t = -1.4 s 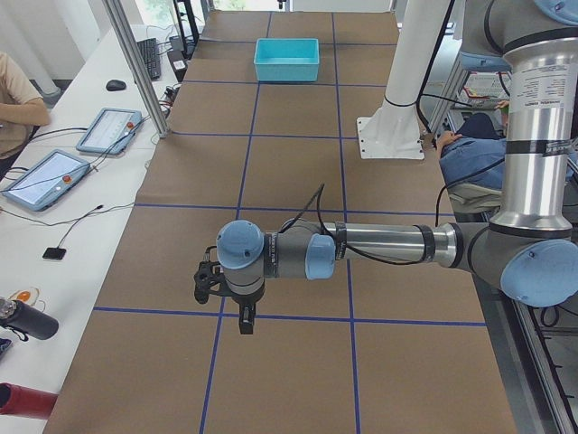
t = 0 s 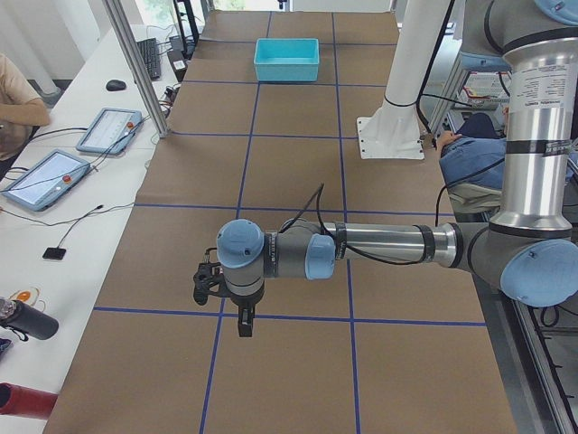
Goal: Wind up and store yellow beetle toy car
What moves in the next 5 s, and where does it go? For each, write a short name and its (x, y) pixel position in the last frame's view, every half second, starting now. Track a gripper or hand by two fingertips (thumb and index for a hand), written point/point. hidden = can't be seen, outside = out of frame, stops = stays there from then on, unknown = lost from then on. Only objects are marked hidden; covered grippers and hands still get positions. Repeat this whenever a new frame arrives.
robot's left gripper: (248, 329)/(251, 294) (247, 328)/(250, 294) (235, 305)/(244, 273) (238, 250)/(255, 228) (259, 219)/(281, 205) (268, 213)/(294, 211) (274, 220)/(300, 224) (281, 226)/(306, 231) (282, 232)/(305, 238) (279, 232)/(302, 239) (277, 235)/(300, 242)
robot's right gripper: (282, 10)/(286, 3) (283, 10)/(287, 3) (283, 10)/(287, 3) (284, 10)/(287, 3) (284, 10)/(288, 3) (284, 10)/(287, 3) (285, 10)/(289, 3) (292, 9)/(295, 2) stops

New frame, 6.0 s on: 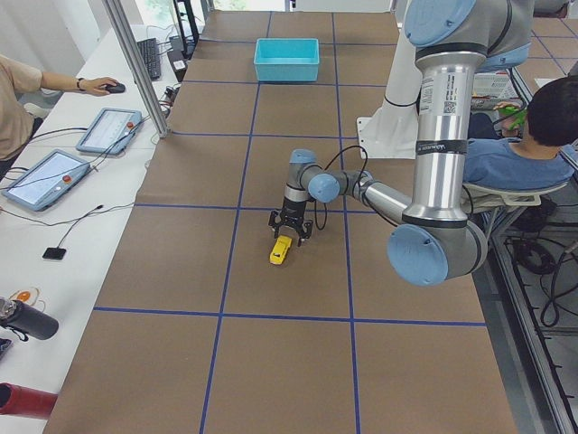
yellow beetle toy car: (281, 250) (281, 249) (281, 249) (278, 236) (276, 222) (275, 211) (275, 203) (275, 199) (276, 201) (276, 204) (277, 209)
hand on the left: (109, 93)/(118, 86) (111, 93)/(120, 85) (112, 93)/(122, 85) (112, 93)/(122, 85) (111, 93)/(121, 85) (102, 91)/(112, 83) (90, 87)/(98, 80) outside outside outside outside
robot's left gripper: (277, 238)/(298, 246) (277, 239)/(296, 247) (280, 240)/(291, 245) (268, 236)/(281, 240) (266, 216)/(279, 218) (270, 201)/(282, 202) (270, 195)/(282, 195) (271, 191)/(283, 191) (272, 192)/(284, 193) (273, 196)/(285, 196) (274, 201)/(286, 202)

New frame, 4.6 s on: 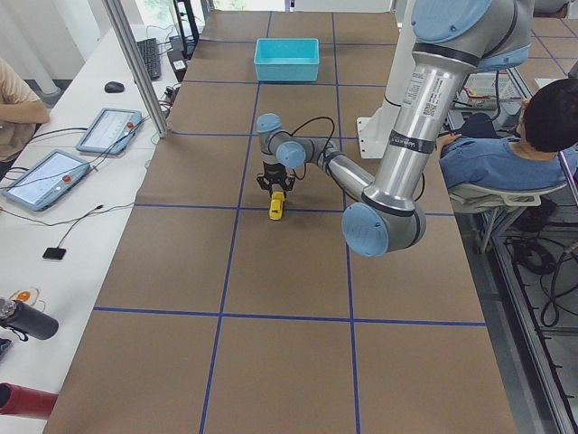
yellow beetle toy car: (276, 205) (277, 210) (277, 215) (278, 219) (278, 223) (277, 227) (277, 231) (276, 234) (277, 233) (277, 228) (286, 192)
robot's left gripper: (273, 197)/(285, 197) (274, 202)/(286, 202) (274, 206)/(286, 207) (274, 211)/(286, 212) (274, 215)/(287, 216) (273, 218)/(286, 219) (273, 221)/(286, 223) (274, 225)/(286, 226) (273, 226)/(285, 227) (270, 226)/(286, 228) (266, 224)/(289, 227)

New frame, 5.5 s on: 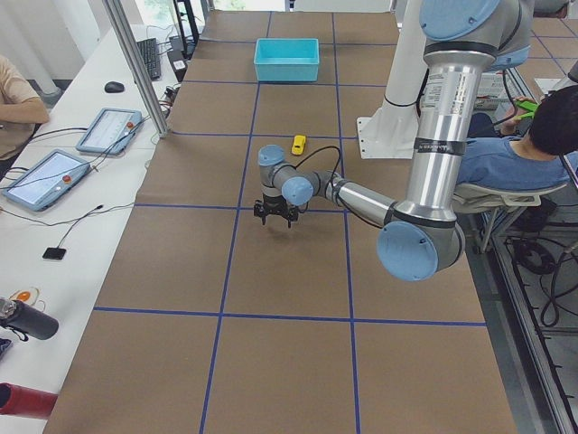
yellow beetle toy car: (299, 145) (301, 137) (302, 130) (303, 125) stops
robot's left gripper: (266, 224)/(289, 227) (266, 224)/(289, 227) (262, 224)/(286, 227) (234, 237)/(261, 233) (220, 267)/(242, 248) (229, 314)/(243, 283) (246, 325)/(252, 290) (252, 331)/(257, 295) stops
robot's right gripper: (293, 8)/(294, 1) (292, 8)/(293, 1) (283, 1)/outside (273, 9)/outside (284, 41)/(269, 33) (306, 79)/(287, 75) (327, 102)/(308, 100) (325, 107)/(306, 105) (314, 112)/(295, 110) (315, 118)/(297, 116) (315, 121)/(297, 118)

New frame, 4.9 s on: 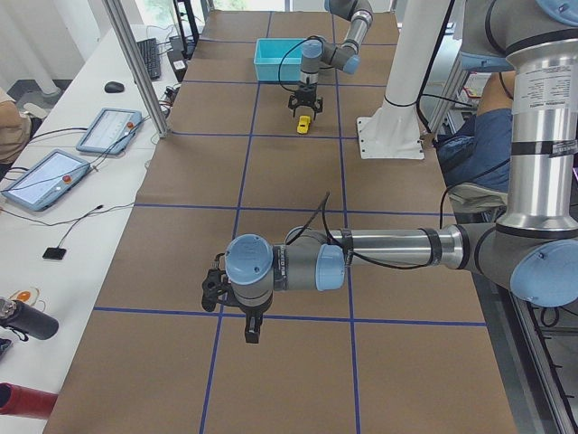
yellow beetle toy car: (303, 125) (303, 125) (303, 122) (302, 117) (302, 112) (293, 73) (284, 31) (282, 29) (283, 39) (284, 49) (284, 55)
robot's right gripper: (315, 120)/(297, 118) (315, 121)/(297, 119) (314, 125)/(295, 122) (308, 128)/(298, 127) (310, 119)/(299, 117) (286, 77)/(276, 75) (285, 32)/(275, 30) (295, 27)/(285, 27) (293, 38)/(284, 38) (291, 52)/(282, 52) (290, 59)/(281, 59)

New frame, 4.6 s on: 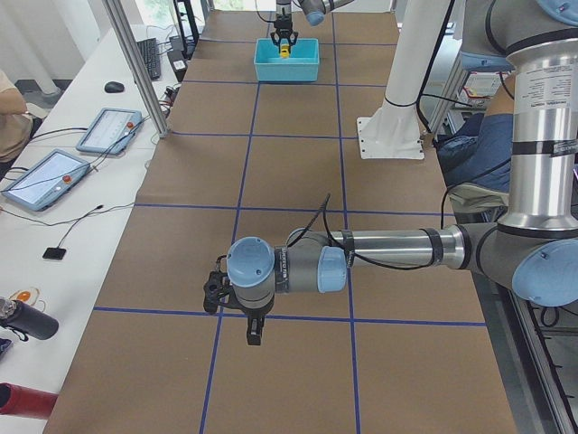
yellow beetle toy car: (284, 51) (284, 56) (285, 61) stops
robot's right gripper: (291, 54)/(282, 54) (290, 61)/(281, 61) (291, 64)/(282, 65) (294, 64)/(281, 65) (297, 56)/(280, 55) (293, 39)/(278, 35) (281, 27)/(272, 20) (280, 11)/(279, 3) (285, 6)/outside stops

